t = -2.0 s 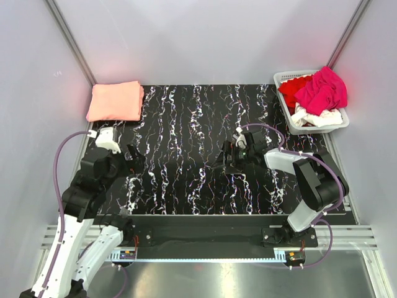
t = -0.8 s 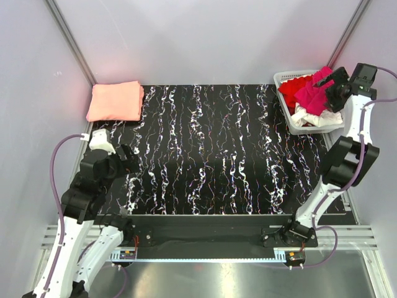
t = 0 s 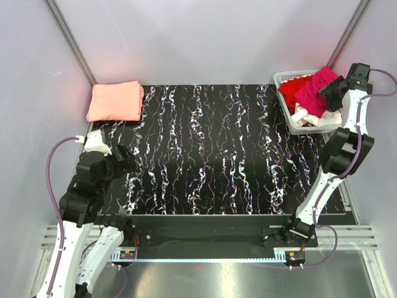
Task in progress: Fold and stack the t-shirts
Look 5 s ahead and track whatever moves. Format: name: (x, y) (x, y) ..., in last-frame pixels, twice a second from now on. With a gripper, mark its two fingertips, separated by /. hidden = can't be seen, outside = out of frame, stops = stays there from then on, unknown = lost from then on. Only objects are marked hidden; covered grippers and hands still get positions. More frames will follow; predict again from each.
magenta t-shirt: (321, 92) (320, 91) (279, 80) (240, 103) (216, 132) (200, 149) (195, 150) (193, 151) (193, 151) (192, 150) (200, 143)
red t-shirt: (300, 91) (300, 91) (311, 92) stops
robot's left gripper: (110, 161)/(133, 155) (110, 161)/(133, 155) (109, 161)/(132, 155) (109, 161)/(132, 155) (118, 161)/(139, 156) (183, 174)/(203, 176) (205, 176)/(224, 179) (210, 177)/(226, 179) (215, 180)/(223, 180) (215, 178)/(215, 178) (181, 148)/(181, 148)
robot's right gripper: (317, 97)/(324, 107) (318, 105)/(318, 105) (235, 60)/(235, 60) (225, 84)/(236, 88) (223, 141)/(239, 145) (244, 153)/(262, 159) (250, 154)/(266, 161) (248, 159)/(258, 163) (250, 160)/(252, 161) (252, 161)/(252, 161) (266, 122)/(266, 122)

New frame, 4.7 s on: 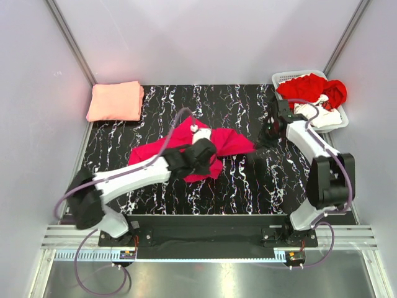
magenta t-shirt: (192, 148) (206, 140) (213, 149) (223, 167) (274, 190) (278, 195) stops
robot's left gripper: (207, 168)/(207, 168) (161, 131)/(161, 131) (106, 114)/(106, 114) (58, 103)/(58, 103) (166, 104)/(175, 110) (231, 191)/(239, 202) (244, 216)/(254, 225) (248, 226)/(256, 231) (251, 232)/(258, 235) (254, 234)/(261, 238) (254, 234)/(254, 234)
robot's right gripper: (255, 148)/(255, 148) (278, 111)/(278, 111) (331, 106)/(331, 106) (370, 123)/(370, 123) (312, 103)/(312, 103) (311, 118)/(311, 118) (311, 128)/(311, 128) (311, 130)/(311, 130) (310, 133)/(310, 133) stops

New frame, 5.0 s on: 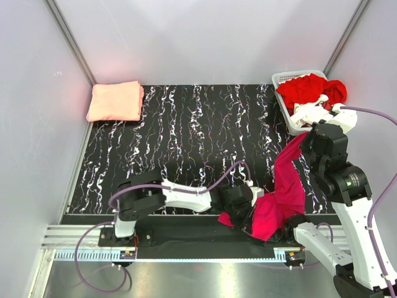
magenta t-shirt: (278, 196) (262, 186) (244, 173) (228, 154) (219, 144) (218, 143) (216, 143) (212, 142) stops
robot's left gripper: (252, 232)/(252, 232) (210, 167)/(210, 167) (131, 130)/(131, 130) (145, 81)/(145, 81) (143, 107)/(163, 108) (153, 132)/(173, 131) (164, 143)/(182, 141) (150, 135)/(168, 134) (145, 160)/(166, 158) (156, 204)/(174, 199) (171, 202)/(171, 202)
robot's right gripper: (310, 134)/(310, 134) (323, 124)/(323, 124) (359, 135)/(359, 135) (290, 79)/(290, 79) (263, 94)/(281, 101) (251, 122)/(268, 130) (246, 132)/(263, 140) (243, 135)/(259, 143) (248, 134)/(265, 142) (252, 147)/(270, 155) (257, 149)/(276, 157)

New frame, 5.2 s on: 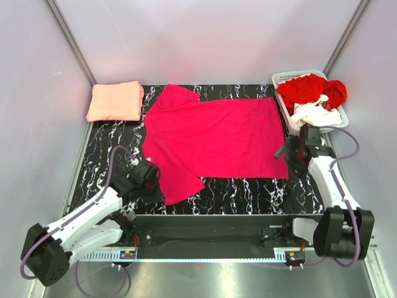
magenta t-shirt: (210, 142) (208, 143) (208, 143) (208, 143) (207, 142) (207, 138) (208, 134) (207, 129) stops
robot's left gripper: (164, 199)/(164, 199) (152, 200)/(152, 200) (146, 203)/(146, 203) (146, 202)/(146, 202) (144, 197)/(144, 197) (145, 167)/(145, 167) (148, 142)/(148, 142) (149, 132)/(149, 132) (146, 125)/(146, 125) (147, 122)/(147, 122) (145, 117)/(145, 117)
robot's right gripper: (276, 158)/(291, 171) (281, 174)/(288, 184) (284, 173)/(289, 180) (287, 174)/(287, 174) (288, 170)/(288, 170) (286, 155)/(286, 155) (281, 146)/(281, 146) (282, 137)/(282, 137) stops

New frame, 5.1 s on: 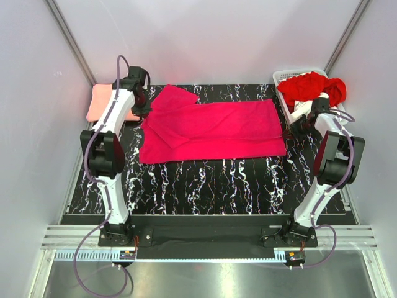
magenta t-shirt: (207, 128) (207, 128) (207, 128) (207, 128) (207, 128) (207, 129) (208, 133) (207, 141) (208, 145) stops
robot's left gripper: (145, 117)/(145, 117) (141, 108)/(152, 106) (131, 139)/(147, 134) (137, 156)/(152, 149) (139, 160)/(152, 152) (143, 163)/(149, 159) (141, 159)/(141, 159) (138, 174)/(138, 174) (131, 170)/(142, 162) (140, 173)/(148, 166) (142, 180)/(149, 175)
robot's right gripper: (282, 136)/(282, 136) (276, 128)/(284, 142) (277, 140)/(287, 155) (278, 152)/(286, 163) (279, 150)/(283, 156) (281, 153)/(281, 153) (283, 162)/(283, 162) (286, 171)/(287, 172) (269, 144)/(284, 156) (186, 148)/(199, 145) (168, 157)/(177, 152)

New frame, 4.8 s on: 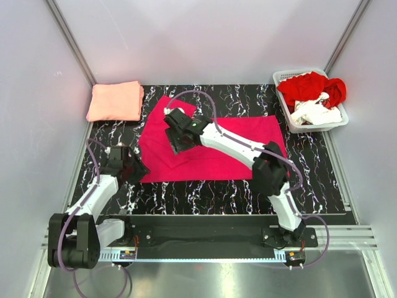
robot's left gripper: (142, 177)/(149, 171) (141, 180)/(148, 175) (141, 180)/(148, 174) (141, 180)/(148, 175) (141, 180)/(147, 175) (142, 179)/(148, 174) (137, 181)/(147, 173) (131, 171)/(143, 161) (131, 182)/(142, 173) stops
robot's right gripper: (177, 152)/(186, 148) (167, 164)/(175, 159) (170, 168)/(175, 164) (174, 163)/(174, 163) (177, 153)/(177, 153) (184, 136)/(188, 134) (201, 134)/(212, 130) (249, 140)/(263, 141) (283, 162)/(290, 170) (283, 167)/(288, 174) (285, 169)/(291, 177)

